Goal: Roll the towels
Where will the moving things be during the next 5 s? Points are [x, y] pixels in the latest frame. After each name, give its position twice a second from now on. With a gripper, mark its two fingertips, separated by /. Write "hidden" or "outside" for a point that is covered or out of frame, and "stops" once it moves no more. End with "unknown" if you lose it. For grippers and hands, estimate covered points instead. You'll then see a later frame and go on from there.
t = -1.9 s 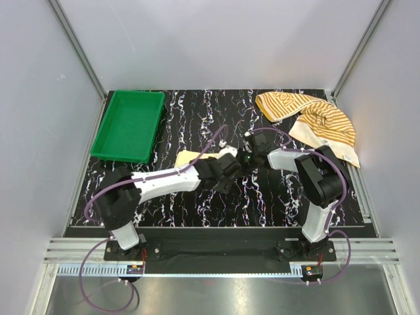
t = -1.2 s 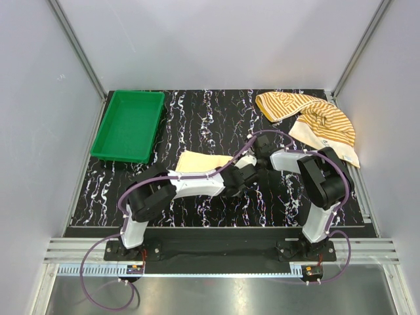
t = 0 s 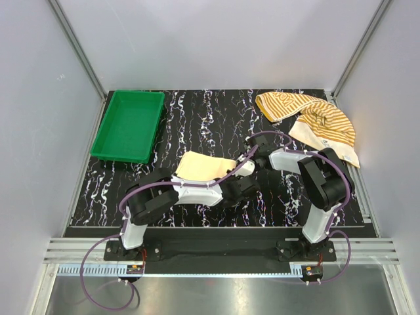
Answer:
yellow towel: [209, 168] [208, 170] [209, 174] [210, 176] [212, 178] [211, 180] [211, 180] [211, 181] [213, 182] [218, 185] [219, 186]
robot's left gripper: [229, 184]/[229, 184] [227, 186]/[227, 186] [233, 194]/[233, 194] [227, 191]/[227, 191] [226, 187]/[226, 187] [223, 194]/[223, 194] [222, 192]/[222, 192] [222, 192]/[222, 192] [220, 193]/[223, 185] [222, 182]/[236, 183] [221, 195]/[236, 200]
robot's right gripper: [231, 181]/[233, 182] [246, 168]/[265, 174] [266, 164]/[285, 172] [252, 177]/[265, 187] [243, 178]/[253, 185] [231, 185]/[240, 191] [226, 182]/[234, 187] [226, 185]/[226, 185] [230, 181]/[230, 181] [238, 186]/[238, 186] [240, 188]/[240, 188]

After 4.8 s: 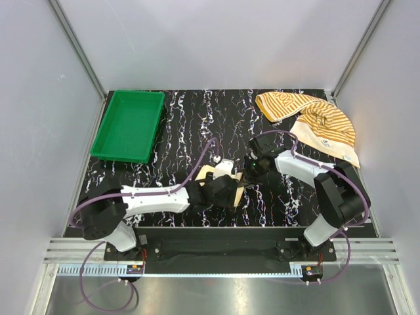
yellow towel: [219, 186] [219, 186] [217, 185] [217, 185] [217, 186] [215, 186] [216, 189] [216, 191] [215, 192] stops
robot's left gripper: [218, 193]/[233, 197] [226, 193]/[241, 199] [236, 201]/[249, 210] [231, 198]/[243, 207] [235, 203]/[235, 203] [230, 205]/[230, 205] [229, 205]/[229, 206] [226, 207]/[226, 207] [224, 207]/[224, 207] stops
robot's right gripper: [240, 187]/[240, 187] [240, 190]/[240, 190] [241, 190]/[241, 190] [241, 190]/[241, 190] [241, 190]/[241, 190] [238, 180]/[255, 183] [257, 163]/[274, 170] [248, 177]/[261, 184] [235, 191]/[244, 197] [226, 195]/[234, 198] [224, 195]/[226, 195]

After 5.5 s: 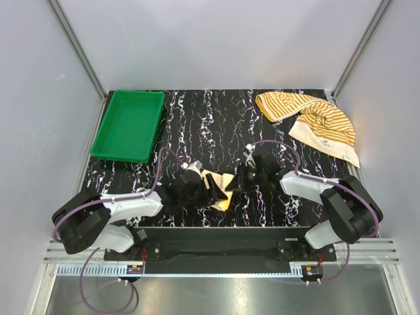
yellow towel: [215, 190] [219, 189] [219, 189] [219, 189] [219, 189] [219, 190] [219, 190] [220, 190] [223, 191] [225, 192] [226, 193]
robot's left gripper: [215, 203]/[227, 198] [222, 198]/[239, 203] [224, 201]/[236, 207] [230, 206]/[231, 206] [227, 204]/[229, 205] [224, 201]/[225, 201] [226, 203]/[227, 202] [220, 202]/[229, 202] [228, 199]/[242, 207] [232, 205]/[243, 215] [234, 203]/[245, 213]
robot's right gripper: [227, 190]/[228, 190] [232, 191]/[233, 192] [234, 194]/[236, 194] [234, 195]/[236, 195] [237, 187]/[251, 190] [233, 190]/[244, 194] [227, 190]/[233, 192] [230, 192]/[230, 192] [239, 193]/[240, 193] [243, 196]/[243, 196] [242, 196]/[243, 196]

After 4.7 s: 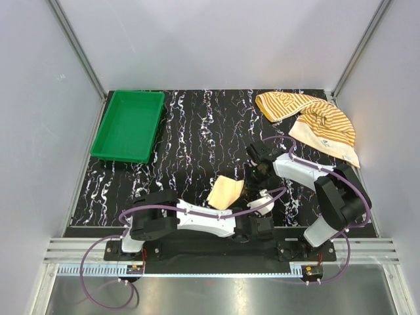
robot's left gripper: [232, 205]/[243, 215] [237, 204]/[246, 213] [236, 206]/[244, 214] [234, 206]/[237, 209] [232, 205]/[235, 207] [230, 206]/[232, 208] [227, 202]/[230, 204] [228, 201]/[231, 201] stops
robot's right gripper: [243, 196]/[243, 196] [242, 196]/[243, 197] [242, 197]/[243, 197] [241, 197]/[242, 198] [238, 196]/[249, 198] [256, 171]/[273, 177] [261, 172]/[278, 179] [246, 182]/[259, 189] [242, 186]/[252, 194] [234, 190]/[243, 196] [232, 193]/[234, 194]

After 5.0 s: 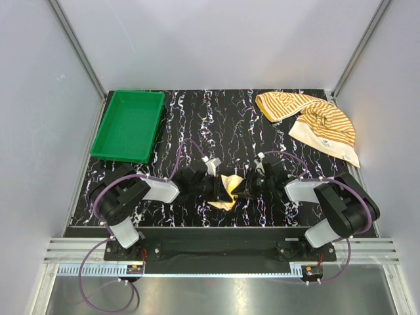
yellow towel: [226, 192] [224, 190] [224, 189] [224, 188] [224, 187] [224, 187] [226, 186] [229, 185] stops
robot's left gripper: [230, 201]/[232, 201] [222, 198]/[231, 199] [217, 196]/[230, 202] [227, 201]/[238, 210] [224, 200]/[234, 209] [225, 199]/[227, 201] [226, 198]/[228, 200] [227, 197]/[229, 198] [226, 195]/[228, 197] [227, 193]/[229, 194] [225, 191]/[227, 191]
robot's right gripper: [232, 193]/[234, 194] [230, 191]/[231, 192] [231, 193]/[233, 194] [233, 194]/[235, 195] [233, 194]/[234, 195] [233, 195]/[235, 195] [233, 192]/[243, 194] [257, 166]/[272, 171] [266, 167]/[282, 174] [253, 173]/[264, 180] [238, 177]/[247, 184]

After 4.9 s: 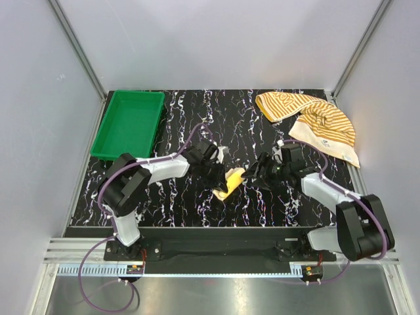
yellow towel: [229, 183] [228, 182] [227, 182] [225, 181] [224, 179] [226, 171] [222, 169] [218, 168] [206, 155] [166, 105] [147, 98]
robot's left gripper: [225, 191]/[227, 191] [224, 191]/[225, 190] [222, 190]/[224, 189] [220, 190]/[221, 189] [208, 188]/[219, 185] [217, 179]/[226, 176] [226, 170]/[228, 169] [225, 173]/[228, 174] [210, 164]/[215, 163] [167, 107]/[170, 104] [148, 99]/[149, 94]
robot's right gripper: [242, 176]/[251, 183] [230, 180]/[239, 187] [226, 177]/[234, 183] [225, 179]/[226, 179] [225, 176]/[227, 177] [228, 168]/[229, 168] [222, 164]/[223, 165] [226, 168]/[227, 168] [237, 165]/[245, 167] [239, 167]/[248, 170] [237, 173]/[246, 175]

